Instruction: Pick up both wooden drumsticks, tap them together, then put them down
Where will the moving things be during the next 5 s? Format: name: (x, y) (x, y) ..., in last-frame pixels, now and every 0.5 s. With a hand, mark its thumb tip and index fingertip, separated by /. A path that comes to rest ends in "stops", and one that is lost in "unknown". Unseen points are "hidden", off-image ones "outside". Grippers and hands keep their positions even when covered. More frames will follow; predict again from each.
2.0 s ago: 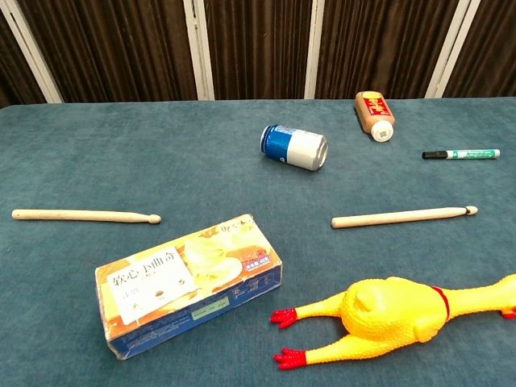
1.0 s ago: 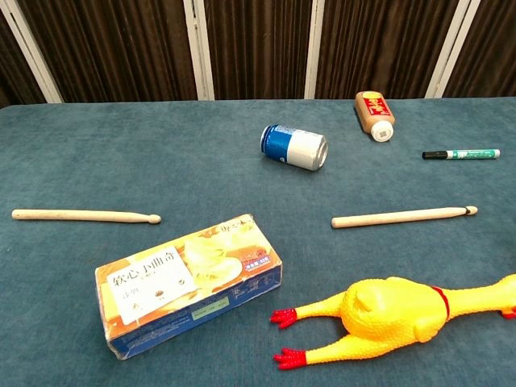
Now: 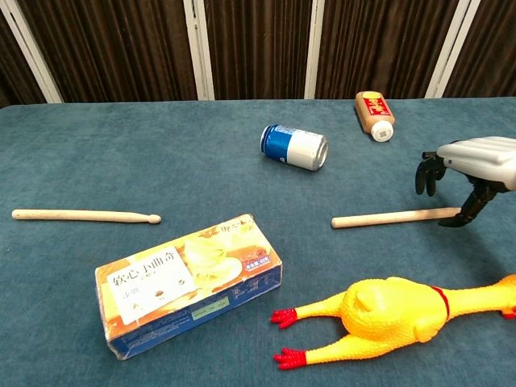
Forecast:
wooden drumstick with black ring: (404, 217) (404, 217) (404, 217) (405, 218) (403, 219) (401, 217) (400, 215) (400, 216) (400, 216) (401, 215) (401, 202)
right robot hand: (439, 223)/(431, 194) (422, 227)/(424, 209) (413, 223)/(417, 210) (406, 223)/(414, 211) (405, 224)/(413, 212) (400, 222)/(407, 210) (399, 219)/(406, 209) (396, 220)/(405, 210) (396, 222)/(406, 210) (395, 220)/(406, 209) (394, 207)/(406, 197)

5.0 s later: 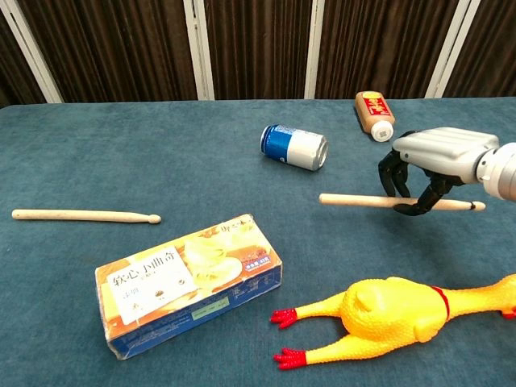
wooden drumstick with black ring: (401, 202) (410, 119) (421, 61) (429, 52) (440, 49) (453, 54) (463, 58) (465, 60) stops
left robot hand: outside outside outside (17, 202)/(23, 185) (61, 208)/(62, 196) (68, 222)/(69, 209) (67, 228)/(64, 214) (68, 228)/(61, 216) (58, 228)/(51, 218) stops
right robot hand: (394, 207)/(406, 197) (408, 124)/(418, 115) (422, 67)/(434, 59) (429, 57)/(441, 49) (440, 53)/(452, 46) (451, 57)/(464, 50) (460, 60)/(472, 53) (460, 63)/(473, 55) stops

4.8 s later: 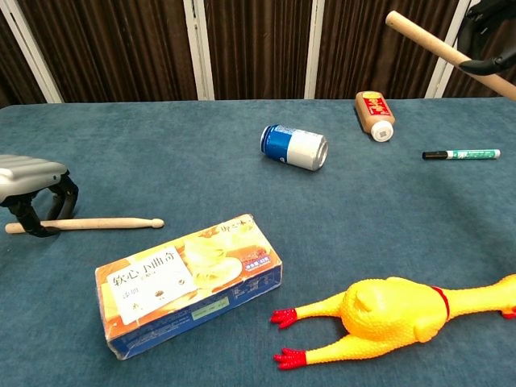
plain wooden drumstick: (84, 224) (85, 224) (84, 222) (84, 217) (90, 199) (108, 148) (139, 76) (178, 44) (202, 45) (217, 48) (230, 53)
wooden drumstick with black ring: (465, 64) (466, 61) (465, 63) (464, 62) (462, 59) (450, 58) (422, 58) (373, 52) (342, 40) (323, 38) (318, 43)
left robot hand: (59, 231)/(51, 220) (60, 231)/(52, 220) (59, 229)/(50, 218) (59, 225)/(48, 214) (66, 208)/(53, 197) (82, 164)/(69, 152) (109, 106)/(95, 95) (148, 83)/(136, 74) (167, 88)/(154, 80) (182, 91)/(169, 83) (196, 93)/(181, 86)
right robot hand: (460, 66)/(474, 58) (461, 65)/(475, 57) (460, 66)/(474, 58) (460, 65)/(473, 58) (457, 62)/(471, 55) (446, 60)/(460, 54) (420, 61)/(433, 55) (371, 55)/(385, 48) (335, 36)/(351, 30) (318, 34)/(334, 28) (312, 44)/(327, 37)

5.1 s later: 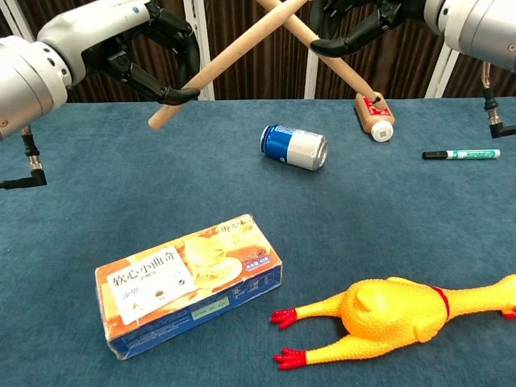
plain wooden drumstick: (232, 53) (247, 57) (244, 52) (251, 59) (251, 58) (235, 61) (105, 105) (93, 152) (92, 185) (104, 201) (110, 205)
wooden drumstick with black ring: (317, 44) (309, 48) (307, 48) (306, 49) (306, 54) (326, 47) (384, 60) (386, 78) (392, 86) (405, 86) (411, 84)
left robot hand: (198, 93)/(183, 86) (212, 95)/(195, 88) (211, 90)/(193, 83) (214, 98)/(197, 91) (214, 98)/(197, 91) (198, 99)/(180, 93) (73, 124)/(59, 112) (66, 163)/(53, 150) (68, 191)/(56, 177) (80, 199)/(74, 188) (72, 199)/(65, 190)
right robot hand: (311, 45)/(326, 39) (306, 50)/(322, 44) (307, 53)/(322, 47) (310, 57)/(324, 51) (307, 60)/(322, 53) (327, 52)/(341, 45) (384, 64)/(397, 57) (386, 82)/(399, 75) (392, 90)/(405, 84) (404, 90)/(417, 84) (410, 89)/(423, 82)

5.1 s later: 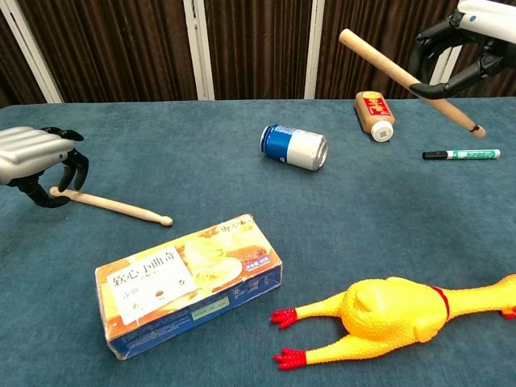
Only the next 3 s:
wooden drumstick with black ring: (411, 83) (418, 112) (402, 184) (396, 199) (401, 189) (404, 199) (405, 203)
left robot hand: (69, 198)/(61, 190) (84, 183)/(103, 135) (24, 90)/(39, 35) outside outside outside outside
right robot hand: (410, 88)/(424, 81) (414, 117)/(426, 109) (396, 190)/(407, 178) (390, 202)/(400, 193) (402, 182)/(403, 167) (427, 162)/(415, 104) outside

